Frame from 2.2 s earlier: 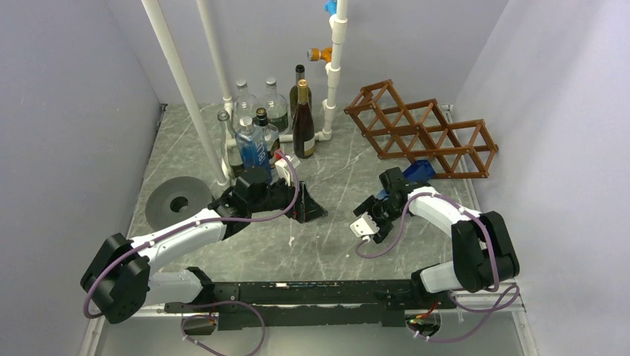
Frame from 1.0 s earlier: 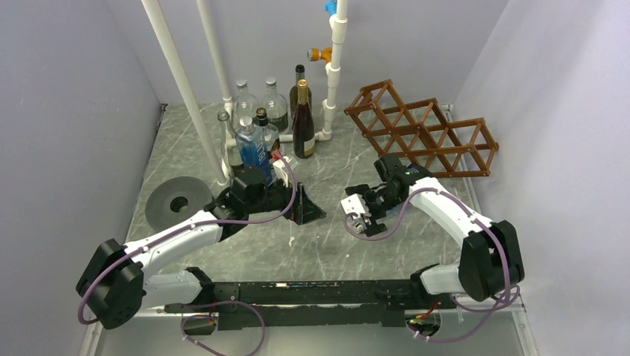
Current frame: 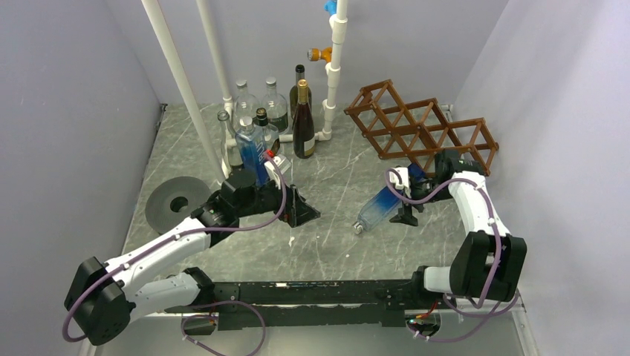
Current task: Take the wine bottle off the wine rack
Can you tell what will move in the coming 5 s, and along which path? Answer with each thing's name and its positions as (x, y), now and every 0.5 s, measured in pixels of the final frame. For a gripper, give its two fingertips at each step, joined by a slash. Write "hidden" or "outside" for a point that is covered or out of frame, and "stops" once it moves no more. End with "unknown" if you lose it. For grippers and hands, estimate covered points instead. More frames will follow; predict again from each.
blue square glass bottle: (397, 196) (397, 196) (397, 196) (397, 196) (397, 196) (385, 201) (373, 206) (363, 206) (359, 202) stops
robot's left gripper: (305, 200)/(319, 213) (300, 197)/(316, 211) (297, 197)/(314, 211) (296, 199)/(312, 213) (294, 199)/(311, 214) (294, 199)/(310, 214) (294, 200)/(311, 214) (304, 202)/(319, 211) (306, 202)/(320, 200) (311, 205)/(326, 195) (318, 201)/(333, 187)
robot's right gripper: (390, 221)/(388, 192) (391, 221)/(388, 192) (394, 217)/(390, 189) (399, 216)/(391, 188) (397, 210)/(385, 186) (394, 206)/(384, 187) (376, 214)/(370, 196) (364, 213)/(364, 196) (360, 207)/(362, 192) (356, 206)/(359, 193) (353, 206)/(357, 195)

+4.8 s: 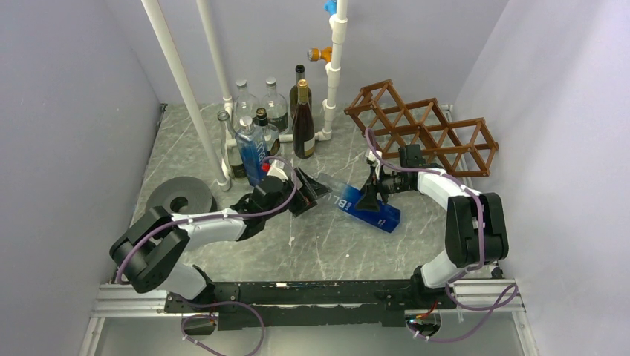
blue square glass bottle: (355, 203) (354, 204) (353, 204) (350, 204) (338, 202) (327, 205) (333, 208) (345, 210) stops
robot's left gripper: (316, 202)/(330, 190) (320, 200)/(336, 185) (327, 193)/(337, 181) (326, 190)/(338, 184) (322, 180)/(334, 187) (323, 179)/(331, 195) (337, 186)/(342, 202) (347, 186)/(351, 203) (347, 188)/(352, 204) (345, 169)/(353, 194) (344, 166)/(349, 186)
robot's right gripper: (354, 206)/(358, 194) (352, 206)/(355, 194) (351, 205)/(354, 193) (357, 217)/(353, 193) (360, 213)/(357, 187) (358, 215)/(355, 189) (343, 220)/(340, 193) (340, 222)/(336, 204) stops

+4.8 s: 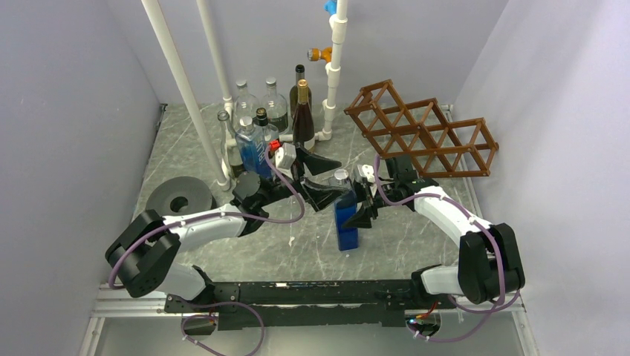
blue square glass bottle: (345, 213) (345, 213) (345, 215) (339, 212) (330, 198) (321, 174) (320, 158) (324, 142) (328, 132) stops
robot's left gripper: (341, 164)/(348, 189) (350, 171)/(353, 182) (352, 171)/(353, 179) (351, 170)/(354, 179) (341, 155)/(345, 163) (329, 128)/(335, 135) (326, 113)/(333, 119) (330, 95)/(337, 100) (332, 87)/(340, 92) (332, 85)/(340, 89) (330, 75)/(343, 83)
robot's right gripper: (340, 225)/(336, 208) (340, 224)/(336, 207) (340, 224)/(336, 208) (342, 217)/(338, 191) (355, 205)/(354, 178) (358, 202)/(361, 176) (360, 199)/(364, 174) stops

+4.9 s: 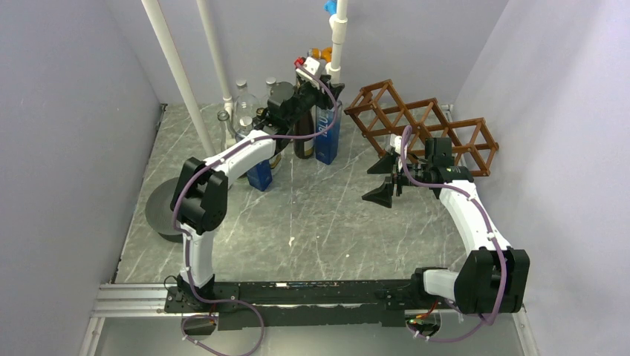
robot's left gripper: (330, 77)/(343, 85) (325, 66)/(342, 77) (314, 81)/(333, 93) (294, 134)/(312, 150) (272, 176)/(290, 194) (237, 183)/(263, 198) (200, 182)/(232, 188) stops
robot's right gripper: (362, 196)/(367, 172) (362, 196)/(367, 172) (367, 193)/(373, 169) (373, 201)/(383, 174) (393, 193)/(411, 172) (401, 185)/(421, 169) (407, 176)/(431, 163) (413, 167)/(439, 163) stops

